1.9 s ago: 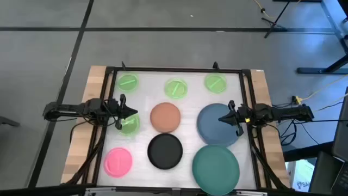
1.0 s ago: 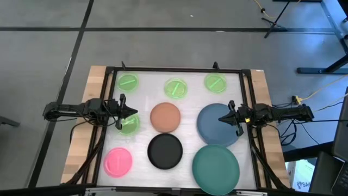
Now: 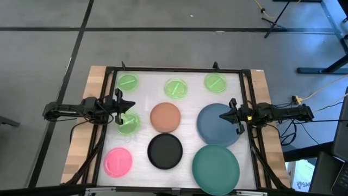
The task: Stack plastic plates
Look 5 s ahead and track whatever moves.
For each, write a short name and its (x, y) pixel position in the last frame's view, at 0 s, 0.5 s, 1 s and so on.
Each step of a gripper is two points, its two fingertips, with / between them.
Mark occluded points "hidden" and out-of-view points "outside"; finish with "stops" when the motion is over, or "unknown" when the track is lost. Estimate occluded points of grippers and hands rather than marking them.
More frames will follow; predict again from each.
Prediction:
large teal plate: (216, 170) (216, 170) (216, 170) (216, 170) (216, 170) (216, 170) (217, 171) (218, 171) (219, 157) (219, 145) (219, 135)
robot's left gripper: (135, 103)/(135, 103) (140, 105)/(140, 105) (153, 114)/(153, 114) (172, 122)/(172, 122) (174, 121)/(174, 122) (174, 119)/(174, 119) stops
robot's right gripper: (220, 117)/(220, 117) (218, 119)/(218, 119) (215, 129)/(215, 129) (217, 143)/(216, 142) (216, 147)/(216, 141) (215, 146)/(215, 142) (215, 146)/(215, 146) (214, 147)/(214, 147) (220, 133)/(220, 133) (226, 117)/(226, 117) (230, 106)/(230, 106)

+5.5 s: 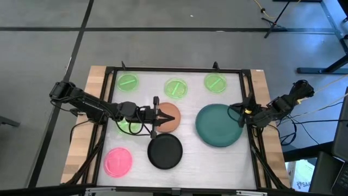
terracotta plate: (165, 117) (165, 117) (165, 117) (165, 117) (164, 117) (164, 116) (163, 117) (167, 117) (173, 118) (176, 118) (177, 119)
robot's left gripper: (175, 118)/(175, 118) (175, 118)/(175, 119) (176, 116)/(176, 116) (169, 101)/(171, 105) (153, 99)/(157, 103) (153, 105)/(156, 109) (155, 106)/(155, 107) (161, 104)/(162, 104) (169, 104)/(169, 104) stops
robot's right gripper: (230, 107)/(230, 106) (226, 111)/(229, 106) (217, 118)/(219, 112) (209, 123)/(211, 117) (209, 123)/(211, 117) (208, 122)/(210, 115) (208, 119)/(210, 113) (206, 114)/(209, 109) (194, 127)/(195, 121) (189, 133)/(188, 127) (186, 131)/(184, 126)

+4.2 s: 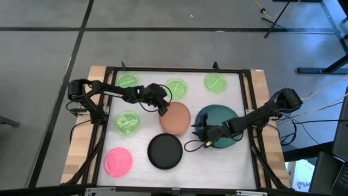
terracotta plate: (175, 118) (176, 118) (177, 119) (181, 118) (186, 117) (194, 118) (205, 121) (215, 124) (219, 125) stops
robot's left gripper: (169, 105)/(170, 105) (170, 105)/(170, 105) (171, 105)/(171, 106) (171, 105)/(172, 106) (168, 98)/(169, 103) (168, 102)/(169, 106) (169, 114)/(170, 118) (167, 128)/(167, 131) (164, 133)/(164, 136) (164, 133)/(164, 136) (164, 130)/(165, 133)
robot's right gripper: (192, 132)/(191, 126) (188, 132)/(187, 127) (186, 132)/(185, 128) (187, 131)/(187, 130) (190, 132)/(190, 132) (210, 135)/(210, 135) (222, 142)/(222, 142) (222, 142)/(222, 137) (221, 143)/(221, 136) stops

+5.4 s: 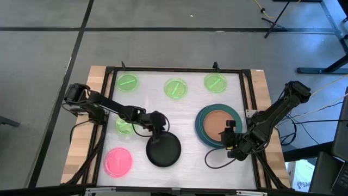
black plate: (164, 149) (164, 149) (164, 149) (166, 147) (168, 144) (171, 142) (172, 139) (172, 136) (185, 131) (198, 127) (213, 125)
robot's left gripper: (165, 130)/(165, 133) (161, 129)/(162, 132) (160, 131)/(160, 134) (160, 130)/(160, 133) (161, 134)/(161, 135) (169, 125)/(169, 126) (169, 123)/(169, 123) (169, 121)/(169, 122) (167, 119)/(168, 123) (165, 110)/(166, 114) (169, 111)/(170, 116)
robot's right gripper: (219, 141)/(219, 134) (218, 142)/(218, 135) (218, 141)/(218, 134) (218, 142)/(217, 135) (216, 141)/(216, 134) (207, 145)/(206, 138) (191, 149)/(188, 143) (188, 144)/(186, 142) (187, 141)/(186, 141) (197, 141)/(197, 141) (223, 141)/(223, 141)

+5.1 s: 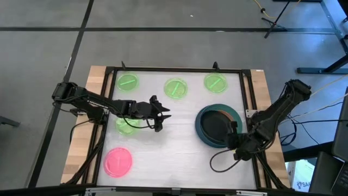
small translucent green plate: (176, 88) (176, 88) (176, 88) (176, 88) (176, 88) (176, 88) (176, 89) (176, 91) (180, 101) (182, 108) (181, 110)
robot's left gripper: (170, 111)/(171, 115) (171, 108)/(172, 113) (172, 99)/(172, 103) (171, 95)/(170, 98) (170, 96)/(169, 99) (170, 93)/(169, 98) (170, 96)/(170, 97) (172, 100)/(172, 100) (175, 111)/(175, 111) (176, 119)/(176, 119) (178, 122)/(177, 124)
robot's right gripper: (223, 141)/(223, 141) (220, 140)/(220, 135) (211, 131)/(213, 124) (203, 117)/(206, 111) (199, 116)/(201, 109) (196, 114)/(198, 108) (195, 114)/(197, 108) (192, 115)/(194, 109) (186, 119)/(186, 113) (185, 122)/(184, 118) (185, 120)/(185, 120)

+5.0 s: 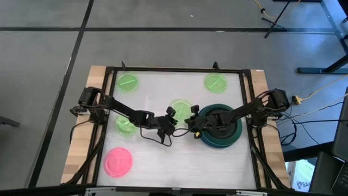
small translucent green plate: (181, 110) (187, 112) (207, 120) (218, 122) stops
small translucent green plate: (128, 123) (128, 123) (128, 123) (128, 123) (128, 123) (128, 123) (128, 122) (133, 123) (152, 130) (164, 134) (165, 134)
robot's left gripper: (178, 122)/(177, 124) (170, 126)/(169, 130) (158, 131)/(156, 136) (153, 126)/(152, 131) (149, 121)/(148, 126) (134, 133)/(134, 138) (131, 133)/(131, 138) (131, 133)/(131, 134) (148, 140)/(148, 140) (154, 141)/(154, 141) (155, 141)/(155, 141)
robot's right gripper: (185, 120)/(185, 120) (189, 125)/(189, 125) (205, 131)/(205, 131) (217, 133)/(217, 133) (209, 130)/(212, 123) (197, 135)/(199, 126) (194, 134)/(197, 125) (194, 134)/(197, 125) (183, 143)/(184, 134) (173, 144)/(172, 137) (172, 141)/(172, 139)

